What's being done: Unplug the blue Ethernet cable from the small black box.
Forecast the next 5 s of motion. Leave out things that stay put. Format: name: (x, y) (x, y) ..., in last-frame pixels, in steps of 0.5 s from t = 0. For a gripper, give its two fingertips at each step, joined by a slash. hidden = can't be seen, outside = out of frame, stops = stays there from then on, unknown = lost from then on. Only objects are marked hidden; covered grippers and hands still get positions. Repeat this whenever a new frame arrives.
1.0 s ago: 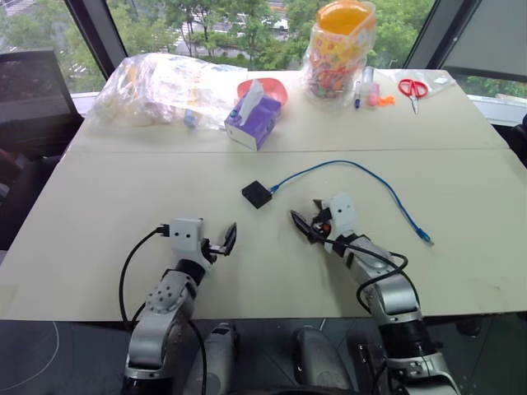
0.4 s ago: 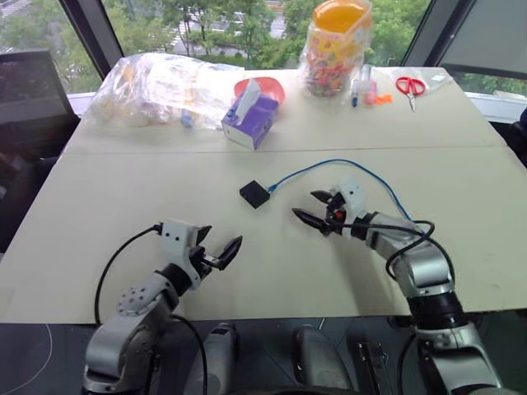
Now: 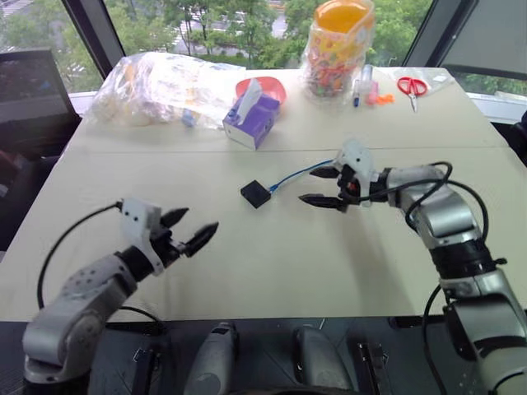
small black box: (256, 194) (248, 194) (248, 194) (248, 194) (245, 185) (240, 179) (228, 165) (224, 167) (217, 184) (213, 190) (208, 194)
blue Ethernet cable: (361, 181) (352, 179) (352, 179) (352, 179) (350, 176) (339, 174) (332, 176) (330, 178) (326, 183) (323, 190) (320, 195)
left gripper: (219, 222)/(189, 208) (209, 200)/(179, 188) (203, 206)/(171, 194) (198, 206)/(164, 195) (196, 201)/(161, 191) (224, 167)/(194, 161) (240, 179)/(212, 169) (236, 172)/(226, 165) (227, 188)/(219, 181) (225, 196)/(217, 188) (221, 202)/(214, 193)
right gripper: (298, 197)/(309, 173) (278, 195)/(274, 167) (263, 197)/(259, 176) (258, 193)/(256, 186) (255, 184)/(254, 179) (251, 177)/(251, 172) (242, 166)/(242, 161) (238, 168)/(238, 163) (233, 191)/(237, 159) (234, 211)/(233, 177) (235, 226)/(229, 191)

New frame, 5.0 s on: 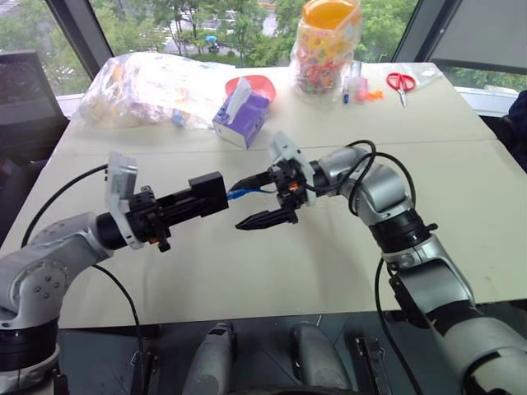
small black box: (208, 194) (206, 197) (207, 197) (211, 197) (214, 204) (211, 204) (205, 203) (205, 199) (236, 178) (241, 184) (241, 186)
blue Ethernet cable: (320, 195) (319, 194) (320, 194) (322, 193) (323, 194) (328, 192) (336, 188) (346, 179) (352, 175) stops
left gripper: (221, 202)/(214, 193) (218, 205)/(212, 196) (220, 204)/(213, 195) (222, 204)/(216, 195) (226, 210)/(219, 201) (223, 211)/(217, 202) (218, 209)/(211, 200) (217, 206)/(210, 197) (245, 182)/(236, 175) (248, 186)/(236, 179) (244, 204)/(220, 188)
right gripper: (235, 226)/(229, 191) (233, 211)/(231, 193) (232, 208)/(233, 194) (231, 209)/(231, 195) (232, 208)/(232, 202) (239, 205)/(239, 200) (250, 199)/(250, 195) (263, 179)/(263, 174) (277, 163)/(297, 142) (284, 165)/(305, 147) (284, 185)/(303, 165)

